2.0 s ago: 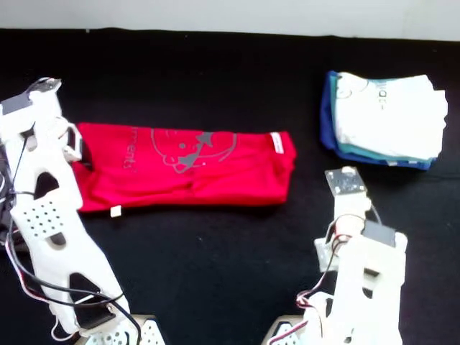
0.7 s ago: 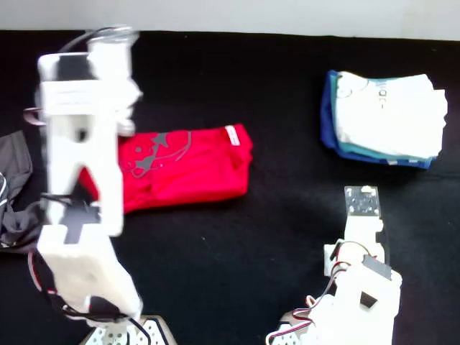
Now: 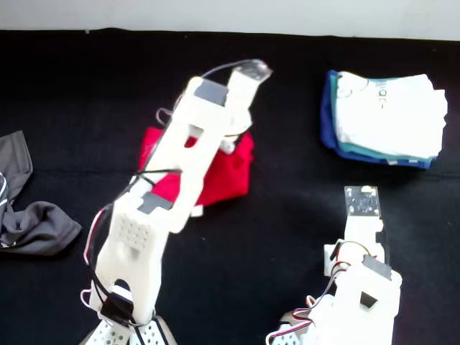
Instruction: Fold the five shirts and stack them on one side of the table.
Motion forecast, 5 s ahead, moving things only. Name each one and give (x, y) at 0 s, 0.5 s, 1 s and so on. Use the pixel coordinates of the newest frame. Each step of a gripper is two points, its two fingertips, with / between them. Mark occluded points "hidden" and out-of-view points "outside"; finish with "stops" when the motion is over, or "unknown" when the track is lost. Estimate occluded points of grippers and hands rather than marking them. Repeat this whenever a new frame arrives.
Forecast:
left gripper: (230, 146)/(225, 144) (237, 147)/(232, 145) (224, 158)/(219, 156) (221, 168)/(216, 166) (252, 175)/(248, 172) (257, 178)/(252, 175) (261, 181)/(257, 178) (247, 181)/(243, 178) (234, 181)/(229, 178) (257, 172)/(253, 169) (230, 147)/(225, 144)

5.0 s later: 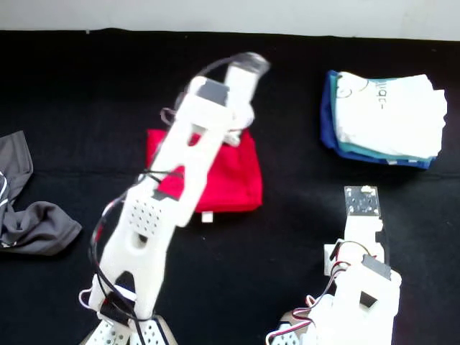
red shirt: (204, 167) (208, 163) (208, 163) (206, 163) (206, 163) (206, 163) (205, 163) (203, 163) (200, 161) stops
left gripper: (230, 147)/(225, 144) (230, 142)/(225, 141) (210, 130)/(205, 129) (174, 135)/(169, 134) (155, 134)/(150, 134) (162, 138)/(157, 137) (167, 143)/(162, 142) (158, 142)/(153, 142) (138, 136)/(133, 136) (108, 129)/(103, 130) (70, 128)/(65, 129)
right gripper: (344, 276)/(349, 277) (344, 276)/(349, 277) (344, 276)/(349, 277) (344, 276)/(349, 277) (346, 264)/(352, 265) (305, 195)/(311, 194) (260, 146)/(266, 144) (243, 136)/(249, 135) (242, 133)/(248, 131) (234, 138)/(241, 136) (219, 158)/(232, 156)

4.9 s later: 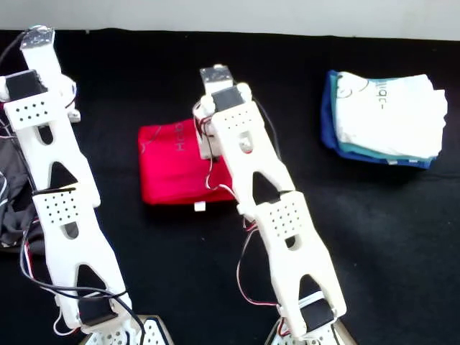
red shirt: (197, 160) (201, 157) (261, 134) (320, 111) (329, 126) (360, 92) (372, 93) (378, 105) (389, 106) (393, 107) (393, 108)
left gripper: (71, 127)/(66, 129) (64, 129)/(59, 131) (65, 132)/(60, 134) (65, 135)/(60, 137) (65, 135)/(60, 137) (65, 135)/(60, 137) (65, 135)/(60, 137) (65, 135)/(60, 137) (65, 135)/(60, 137) (48, 132)/(43, 134) (29, 129)/(24, 132)
right gripper: (218, 158)/(231, 155) (226, 158)/(232, 157) (283, 132)/(289, 132) (339, 106)/(345, 106) (359, 129)/(365, 129) (375, 98)/(380, 99) (395, 103)/(400, 104) (415, 120)/(421, 121) (422, 122)/(428, 123) (422, 114)/(433, 116) (419, 103)/(435, 107)

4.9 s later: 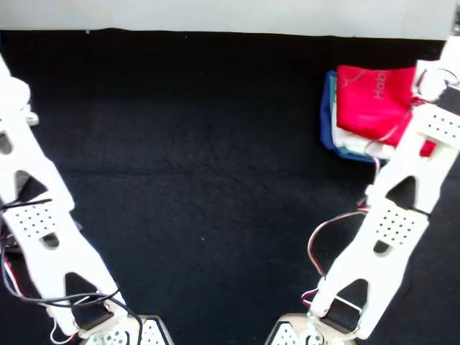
gray shirt with white print: (14, 201) (14, 201) (14, 201) (14, 201) (14, 201) (14, 201) (14, 198) (13, 186) (89, 134) (158, 128) (187, 171)
left gripper: (29, 129)/(24, 132) outside outside outside outside outside outside outside (121, 66)/(114, 66) (113, 99)/(106, 100) (99, 155)/(93, 156)
right gripper: (420, 103)/(436, 107) (417, 100)/(433, 104) (414, 97)/(429, 102) (396, 93)/(411, 97) (371, 95)/(387, 98) (338, 121)/(354, 120) (255, 172)/(267, 166) (196, 194)/(207, 185) (250, 163)/(264, 158) (283, 147)/(299, 143) (268, 153)/(287, 147)

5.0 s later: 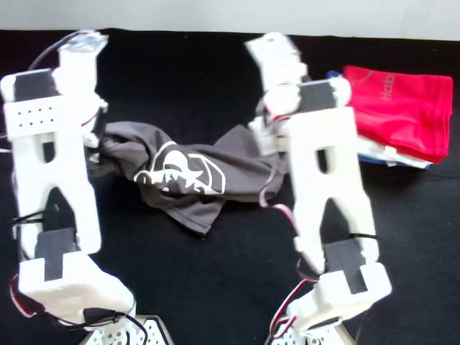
gray shirt with white print: (187, 171) (183, 181) (176, 179) (169, 178) (166, 177) (182, 180) (196, 197) (193, 212) (186, 215) (185, 215) (192, 204)
left gripper: (99, 155)/(93, 156) (91, 208)/(86, 210) (74, 197)/(68, 199) (56, 186)/(50, 188) (48, 178)/(42, 180) (81, 179)/(75, 181) (100, 213)/(94, 215) (101, 246)/(86, 251) outside outside outside
right gripper: (268, 153)/(287, 147) (239, 162)/(257, 156) (235, 157)/(248, 152) (231, 152)/(240, 148) (234, 149)/(240, 146) (266, 159)/(272, 156) (282, 196)/(288, 194) (249, 202)/(261, 195) (182, 197)/(197, 186) (152, 197)/(162, 189) (183, 166)/(189, 162)

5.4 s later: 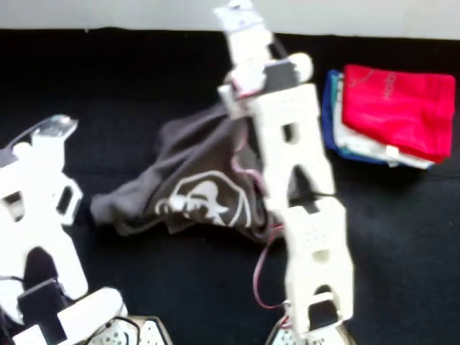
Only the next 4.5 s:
gray shirt with white print: (205, 180) (224, 175) (224, 175) (222, 175) (213, 154) (206, 140) (210, 174) (224, 224) stops
left gripper: (84, 241)/(60, 243) (118, 185)/(92, 189) (154, 156)/(126, 160) (138, 158)/(128, 159) (106, 118)/(100, 119) (83, 110)/(77, 112) (93, 183)/(87, 185) (124, 259)/(117, 259) stops
right gripper: (247, 111)/(254, 109) (329, 113)/(335, 113) (328, 114)/(333, 114) (318, 120)/(323, 120) (326, 99)/(332, 99) (339, 102)/(346, 102) (336, 155)/(343, 155) (316, 269)/(322, 267) (320, 255)/(344, 248) (266, 225)/(288, 215)

